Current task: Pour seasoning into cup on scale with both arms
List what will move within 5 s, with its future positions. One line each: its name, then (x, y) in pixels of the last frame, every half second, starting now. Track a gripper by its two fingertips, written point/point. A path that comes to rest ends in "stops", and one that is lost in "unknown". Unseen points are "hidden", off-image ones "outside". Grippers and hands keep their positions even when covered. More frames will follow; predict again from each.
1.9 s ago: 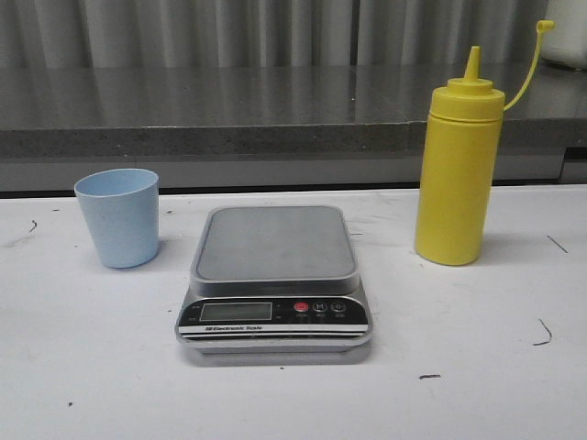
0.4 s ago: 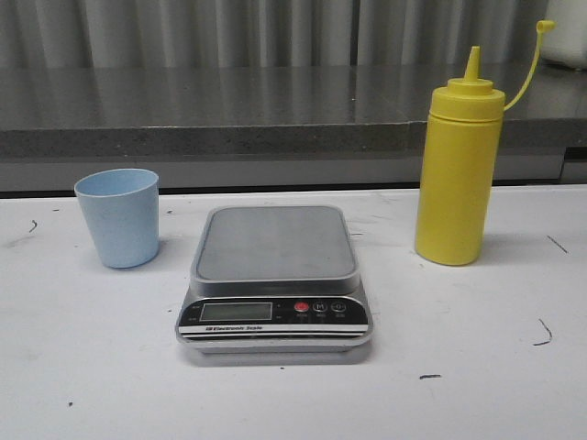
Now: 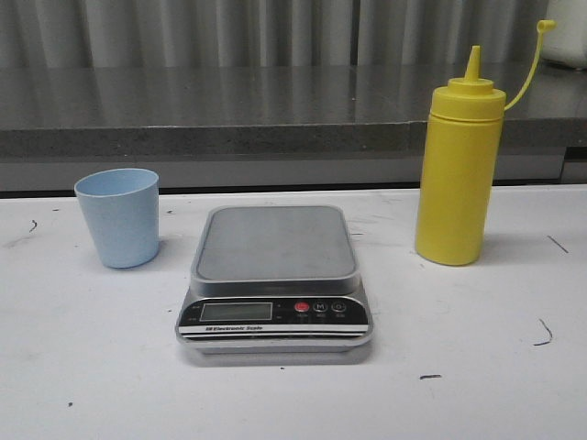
light blue cup: (118, 217) (118, 217) (118, 217) (118, 217) (118, 217) (122, 201) (132, 152) (234, 124) (272, 188) stops
robot's left gripper: outside outside outside outside/(13, 94) (55, 163)/(103, 169) (86, 192)/(117, 197) (99, 177)/(101, 177) (201, 99)/(203, 99) (246, 161)/(248, 161) (231, 152)/(263, 156) (164, 47)/(207, 49)

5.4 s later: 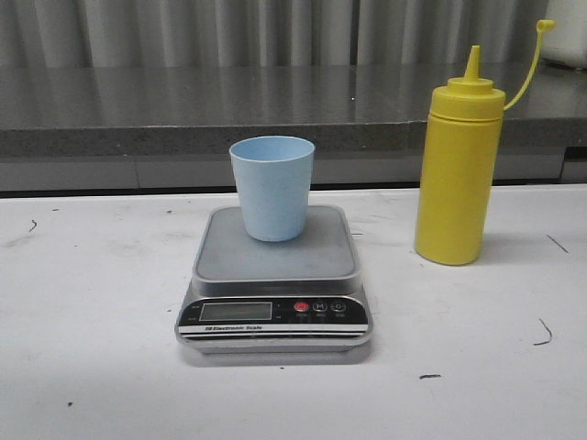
yellow squeeze bottle: (460, 168) (460, 168) (460, 168) (460, 168) (460, 168) (460, 168) (462, 168) (464, 147) (446, 83) (420, 83) (417, 100)
robot's right gripper: outside outside outside (572, 184)/outside (446, 208)/(511, 194) (427, 203)/(489, 194) (412, 188)/(467, 181) (418, 189)/(462, 176) (421, 122)/(453, 91) (417, 124)/(425, 80) (427, 142)/(412, 97)

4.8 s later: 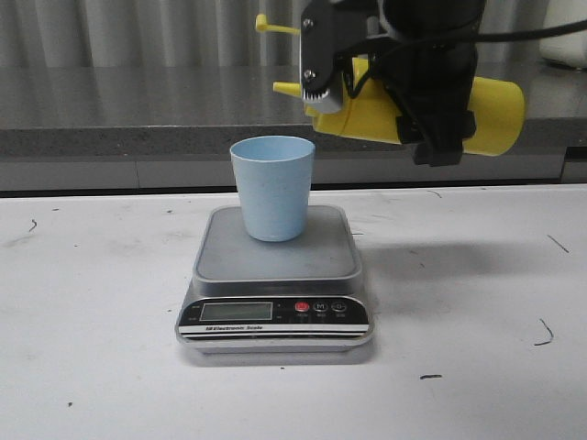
yellow squeeze bottle: (411, 106) (425, 92) (427, 82) (455, 79) (505, 78) (518, 104) (503, 148) (500, 161) (499, 166) stops
robot's right gripper: (417, 144)/(411, 98) (434, 128)/(417, 84) (436, 98)/(414, 54) (416, 137)/(425, 90) (439, 93)/(481, 60) (482, 152)/(530, 141) (448, 176)/(488, 167) (443, 195)/(482, 182) (446, 198)/(496, 182) (497, 205)/(560, 200) (545, 198)/outside

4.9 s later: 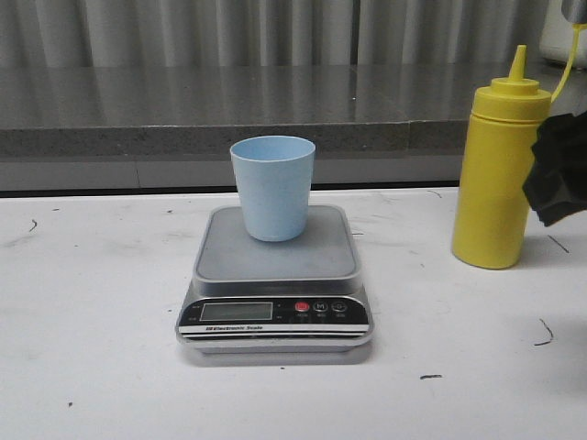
robot's right gripper: (526, 189)/outside outside outside outside outside stops

